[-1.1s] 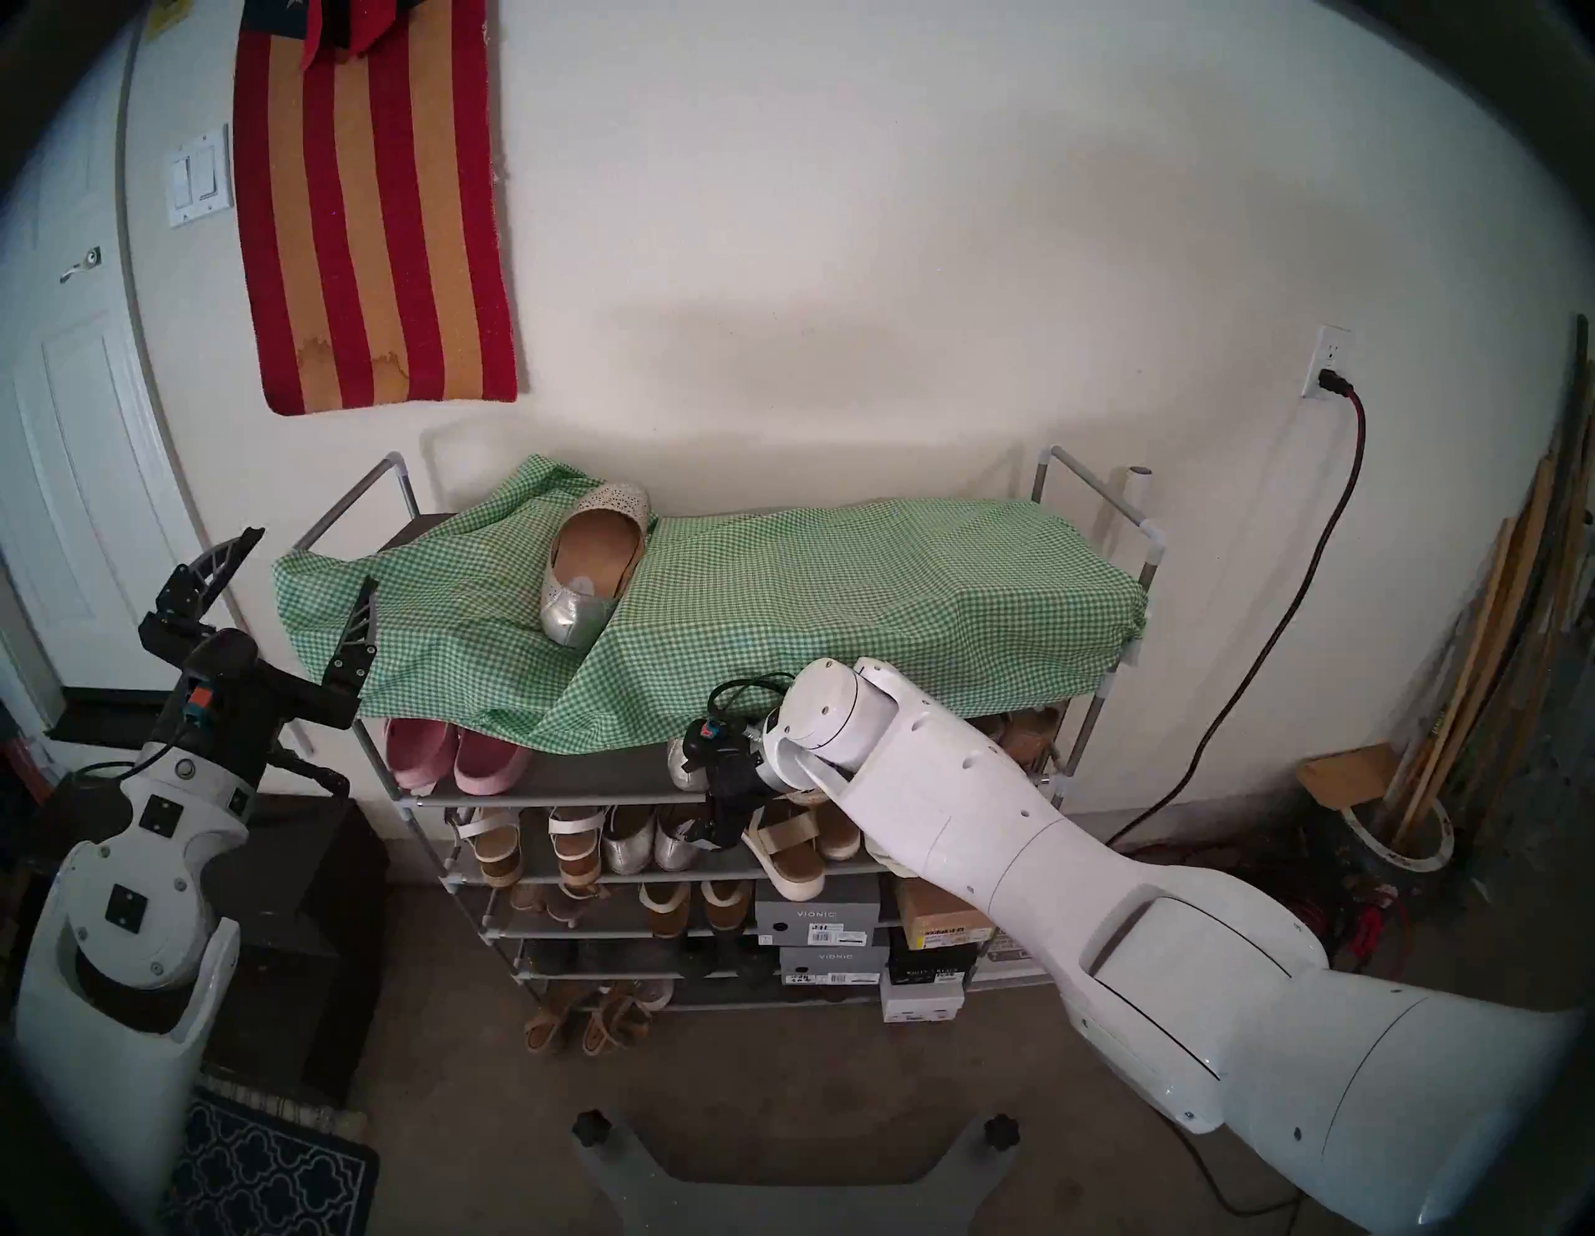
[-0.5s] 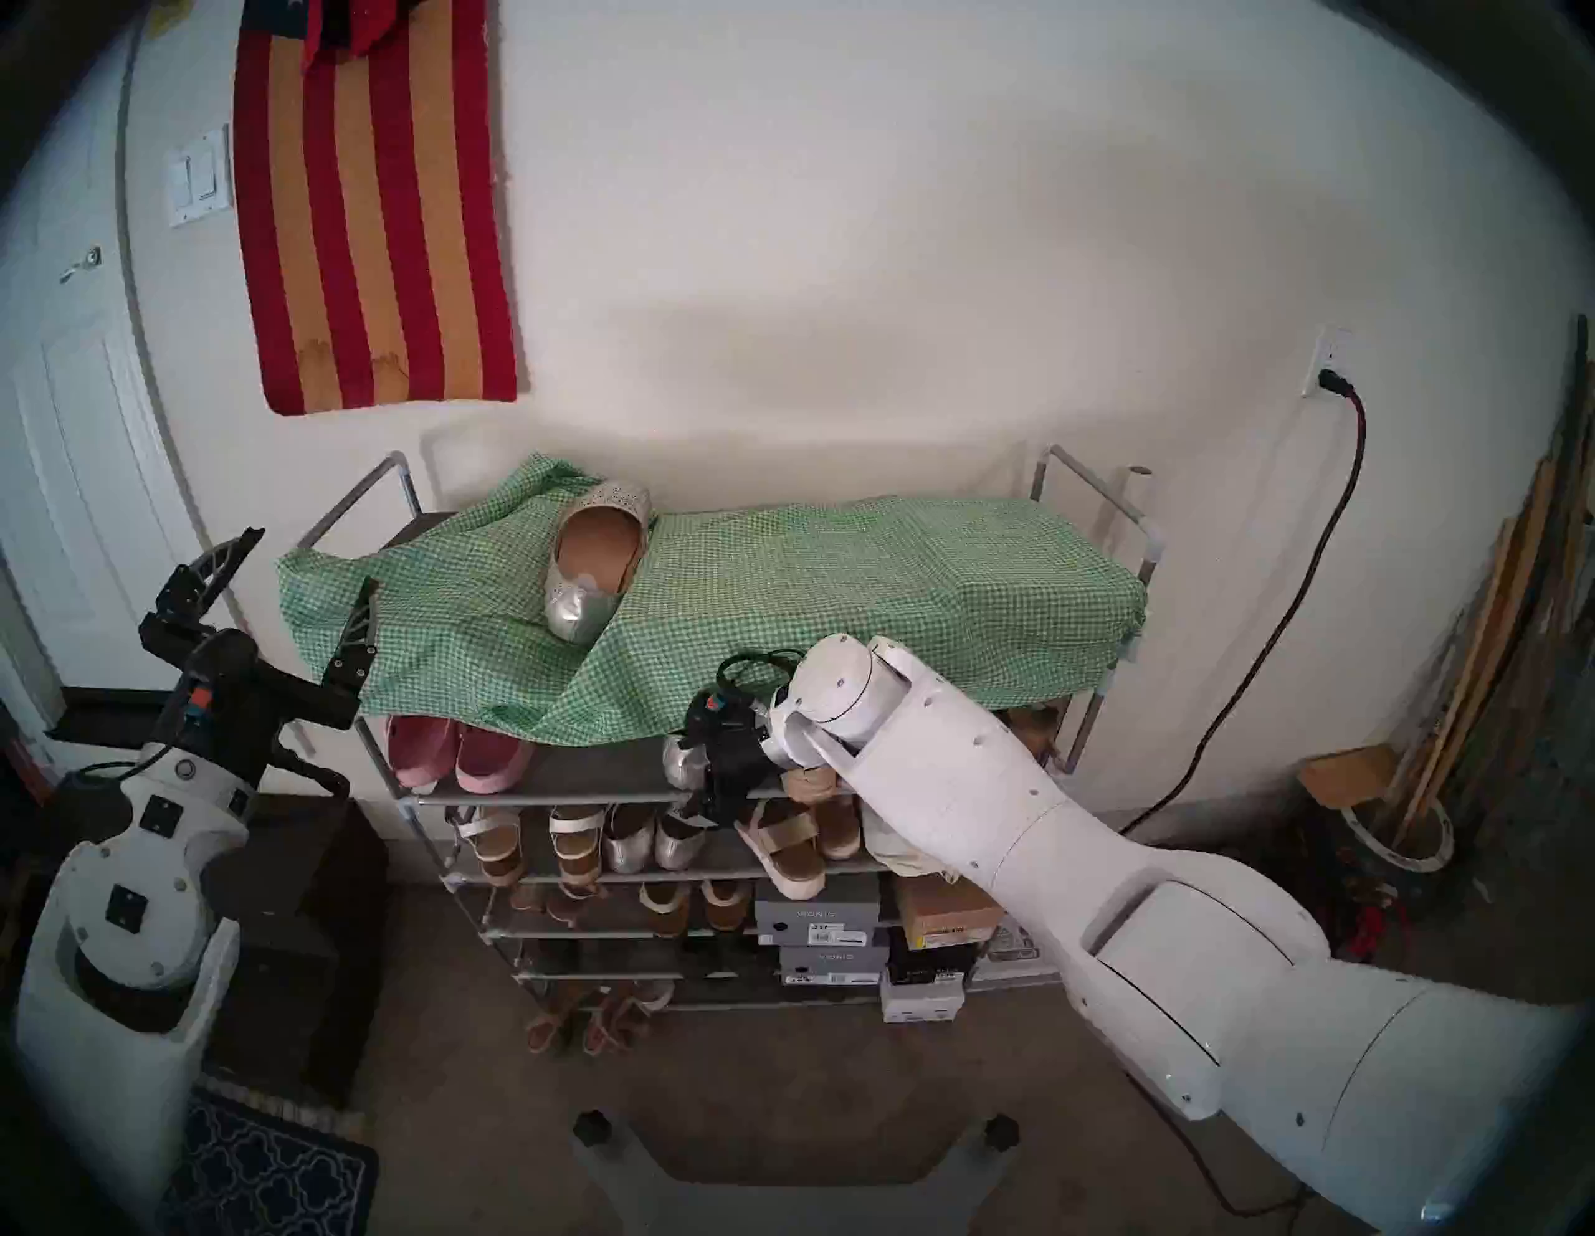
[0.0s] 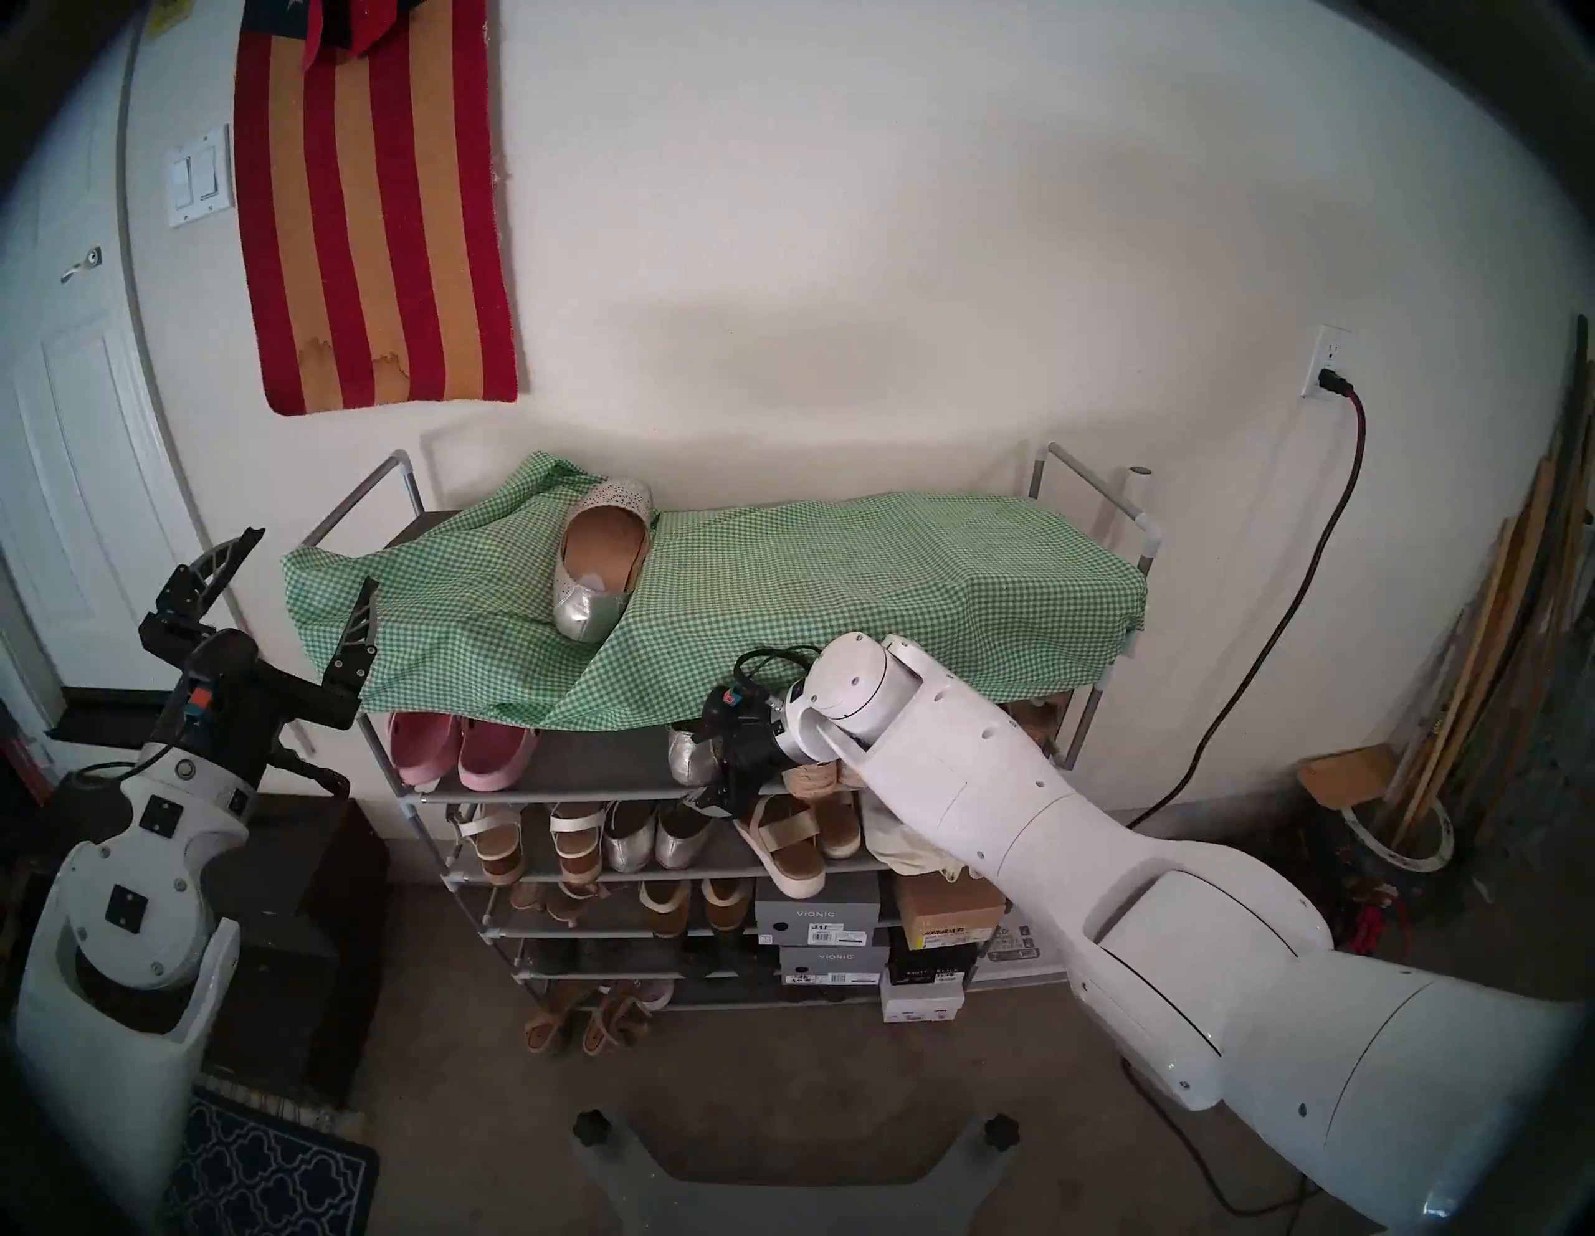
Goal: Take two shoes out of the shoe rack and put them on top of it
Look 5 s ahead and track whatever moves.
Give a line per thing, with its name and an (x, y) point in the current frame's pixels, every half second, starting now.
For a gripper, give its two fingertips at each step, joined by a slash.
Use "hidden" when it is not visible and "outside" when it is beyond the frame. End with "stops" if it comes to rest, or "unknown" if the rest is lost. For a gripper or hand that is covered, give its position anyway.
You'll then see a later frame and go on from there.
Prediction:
silver flat shoe: (708, 735) (709, 730) (710, 725) (710, 726) (710, 731) (697, 748) (632, 814) (583, 871) (562, 844) (552, 763) (555, 672)
robot's right gripper: (700, 735)/(684, 795) (703, 712)/(685, 771) (702, 706)/(683, 764) (706, 729)/(689, 787) (699, 738)/(690, 777) (673, 771)/(673, 777) (587, 851)/(588, 853) (508, 929)/(509, 932) (498, 921)/(500, 925) (492, 833)/(493, 837) (474, 671)/(475, 676)

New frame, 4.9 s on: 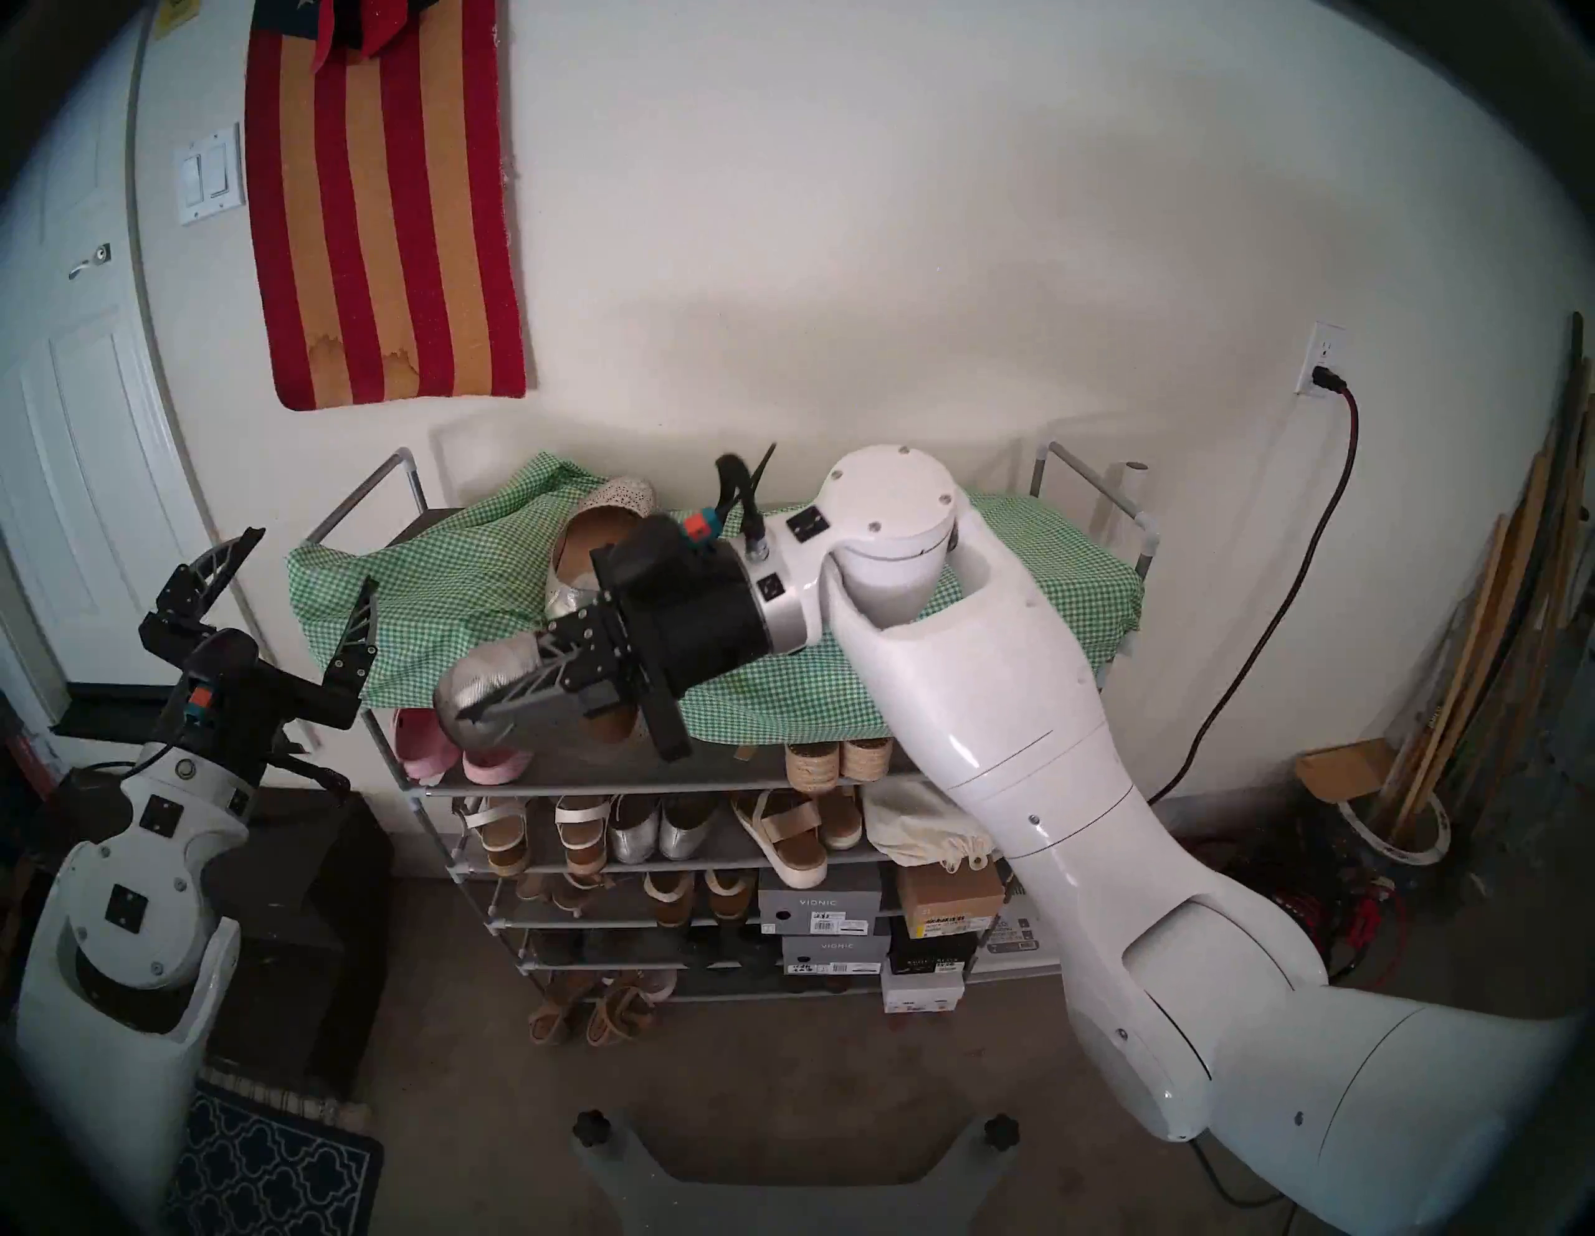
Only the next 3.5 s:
silver flat shoe: (543, 698) (602, 567) (728, 489) (867, 498) (878, 516) stops
robot's right gripper: (478, 703)/(479, 707) (454, 506)/(454, 511) (659, 390)/(657, 392) (816, 465)/(815, 467) (855, 497)/(836, 543) (855, 436)/(836, 489) (833, 327)/(815, 384) (792, 307)/(778, 379)

